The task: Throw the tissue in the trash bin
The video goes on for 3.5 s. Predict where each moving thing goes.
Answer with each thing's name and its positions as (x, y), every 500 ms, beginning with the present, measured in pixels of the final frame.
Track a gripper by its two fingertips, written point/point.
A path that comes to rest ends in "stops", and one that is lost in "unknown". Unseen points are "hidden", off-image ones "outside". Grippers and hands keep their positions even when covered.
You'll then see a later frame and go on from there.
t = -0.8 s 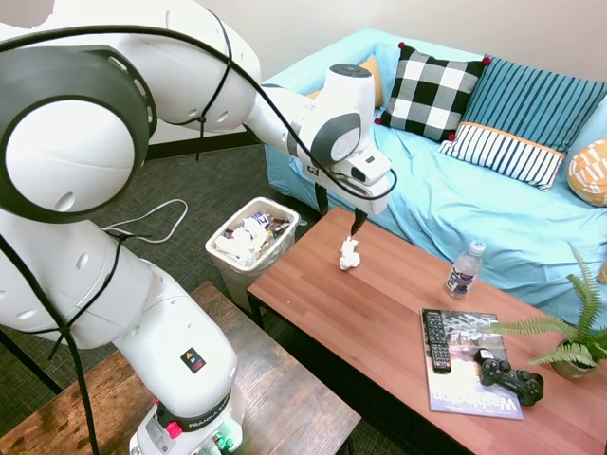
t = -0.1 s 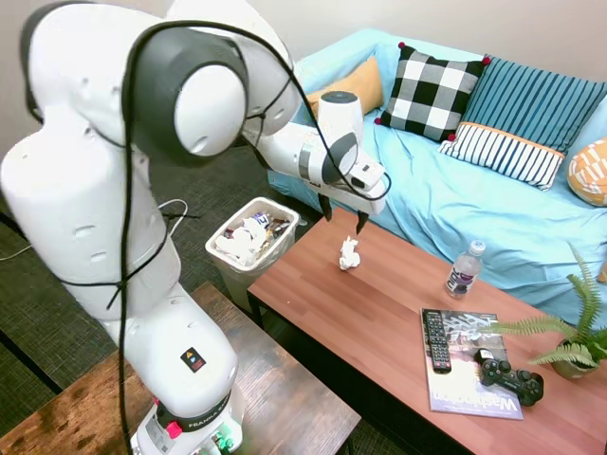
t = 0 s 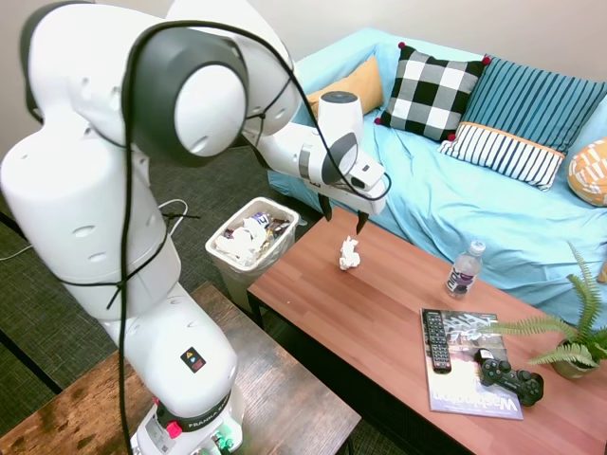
crumpled white tissue: (349, 254) (349, 254) (349, 254) (349, 254) (349, 255) (337, 243) (303, 200) (270, 199)
gripper: (359, 230)/(333, 218) (360, 238)/(336, 228) (360, 250)/(337, 239) (360, 255)/(338, 244) (357, 258)/(343, 251) (355, 249)/(342, 242) (306, 197)/(306, 197) (267, 190)/(267, 190)

